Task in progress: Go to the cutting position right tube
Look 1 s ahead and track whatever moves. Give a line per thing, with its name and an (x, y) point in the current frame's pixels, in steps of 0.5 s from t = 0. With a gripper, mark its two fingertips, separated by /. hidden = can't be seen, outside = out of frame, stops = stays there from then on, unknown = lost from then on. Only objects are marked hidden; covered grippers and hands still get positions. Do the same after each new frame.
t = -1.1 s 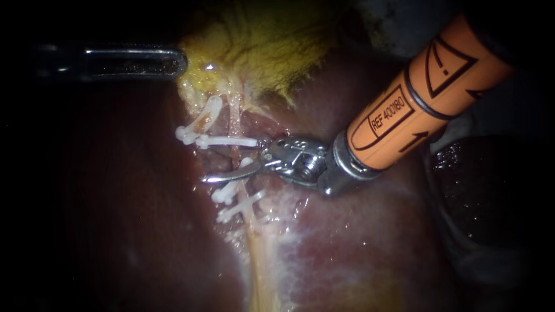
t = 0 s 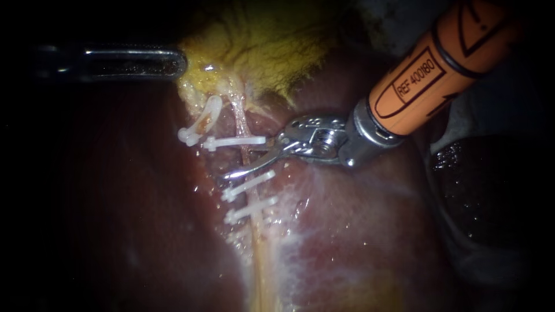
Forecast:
right gripper: (222, 177)/(216, 174) (220, 198)/(209, 162) (225, 201)/(198, 170)

